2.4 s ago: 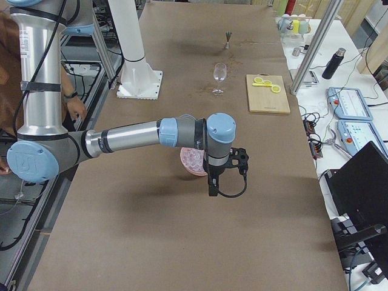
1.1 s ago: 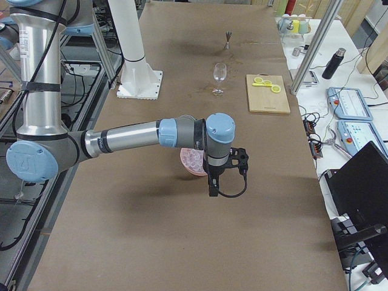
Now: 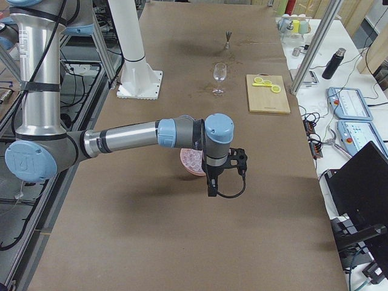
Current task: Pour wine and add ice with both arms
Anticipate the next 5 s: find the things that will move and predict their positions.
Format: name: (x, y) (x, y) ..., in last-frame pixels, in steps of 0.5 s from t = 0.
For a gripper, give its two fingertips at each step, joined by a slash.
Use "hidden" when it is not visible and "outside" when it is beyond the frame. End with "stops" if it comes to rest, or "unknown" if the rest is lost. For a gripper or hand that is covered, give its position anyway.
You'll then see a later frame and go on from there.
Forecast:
robot's left gripper: outside outside (223, 2)/(223, 7) (221, 15)/(222, 20) (216, 24)/(218, 30) (216, 33)/(219, 39) (219, 39)/(222, 46) (220, 39)/(224, 46) (224, 37)/(228, 44) (227, 38)/(231, 44) (228, 39)/(231, 44)

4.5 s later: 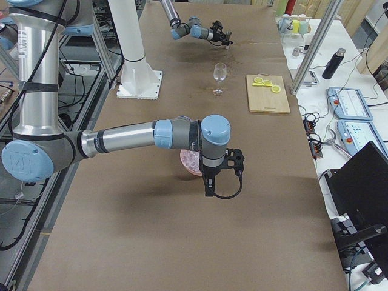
steel jigger: (228, 40) (228, 39) (228, 39) (229, 30) (227, 26) (219, 36) (212, 45) (211, 48) stops
robot's left gripper: (227, 38)/(231, 44) (228, 39)/(231, 44) (229, 40)/(231, 43) (232, 33)/(233, 34) (233, 23)/(234, 25) (227, 35)/(227, 36) (216, 51)/(215, 53) (212, 56)/(211, 58) (212, 56)/(211, 58) (214, 58)/(213, 60) (216, 56)/(214, 58)

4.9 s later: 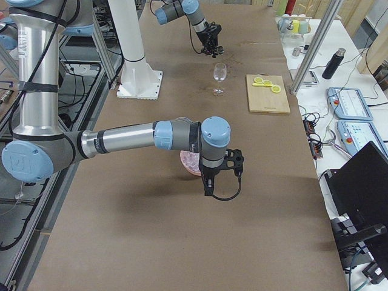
steel jigger: (213, 50) (212, 49) (211, 47) (211, 45) (212, 43) (216, 40) (222, 37) (226, 31) (229, 23) (232, 17) (226, 28)
robot's left gripper: (216, 56)/(214, 59) (215, 54)/(213, 56) (214, 51)/(212, 54) (213, 47)/(211, 50) (214, 44)/(212, 46) (216, 51)/(215, 53) (222, 45)/(221, 47) (232, 37)/(231, 38) (234, 25)/(234, 26) (234, 21)/(235, 22) (228, 31)/(229, 32)
robot's right gripper: (207, 171)/(208, 192) (208, 170)/(208, 192) (208, 170)/(208, 191) (207, 170)/(208, 191) (208, 169)/(208, 190) (208, 169)/(208, 190) (208, 168)/(208, 190) (209, 167)/(210, 189) (211, 166)/(211, 187) stops

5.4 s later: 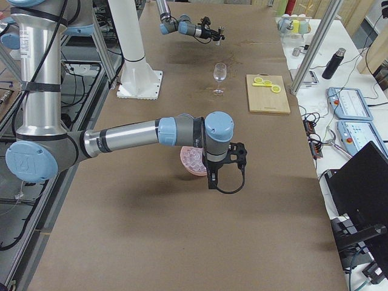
steel jigger: (219, 36) (218, 40) (217, 41) (216, 43) stops
robot's left gripper: (223, 38)/(223, 39) (221, 41)/(221, 43) (220, 42)/(221, 44) (220, 43)/(220, 44) (219, 42)/(220, 45) (218, 41)/(220, 46) (214, 42)/(216, 48) (210, 39)/(211, 45) (206, 34)/(207, 40) (205, 27)/(205, 32) (210, 22)/(209, 29)
robot's right gripper: (210, 165)/(211, 186) (210, 165)/(211, 186) (210, 165)/(211, 186) (210, 165)/(211, 186) (210, 165)/(211, 186) (210, 165)/(211, 186) (210, 165)/(211, 186) (209, 165)/(210, 186) (209, 165)/(211, 185) (210, 150)/(214, 170) (208, 134)/(214, 153)

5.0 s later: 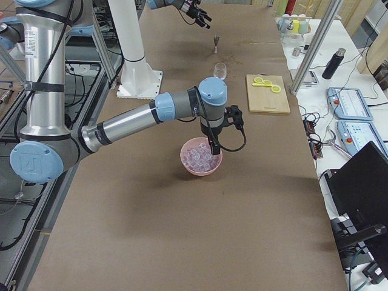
robot's left gripper: (211, 22)/(209, 29) (219, 17)/(217, 24) (225, 11)/(222, 19) (227, 10)/(225, 17) stops
robot's right gripper: (208, 134)/(214, 153) (209, 131)/(217, 147) (206, 131)/(214, 146) (200, 136)/(209, 150) (197, 141)/(207, 154) (196, 146)/(205, 157) (194, 147)/(203, 158) (194, 151)/(202, 160) (195, 152)/(202, 161) (195, 154)/(201, 161) (199, 156)/(201, 159)

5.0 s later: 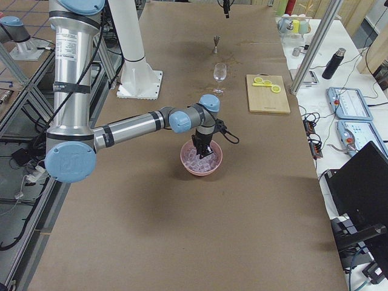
clear ice cube: (199, 156) (208, 142) (217, 127) (227, 92) (224, 73) (222, 65) (221, 65) (221, 67) (220, 75) stops
robot's left gripper: (228, 12)/(227, 19) (227, 12)/(226, 19) (228, 13)/(227, 19) (228, 13)/(227, 20) (229, 13)/(228, 20) (230, 13)/(228, 20) (230, 14)/(229, 21) (230, 14)/(229, 21) (230, 14)/(229, 21) (233, 9)/(231, 16) outside/(233, 7)
robot's right gripper: (199, 156)/(201, 159) (204, 145)/(207, 148) (218, 125)/(220, 129) (230, 89)/(230, 93) (226, 67)/(226, 70) (224, 63)/(224, 66) (224, 62)/(224, 65) (223, 61)/(223, 64) (222, 55)/(222, 65) (221, 56)/(222, 69) (226, 88)/(230, 102)

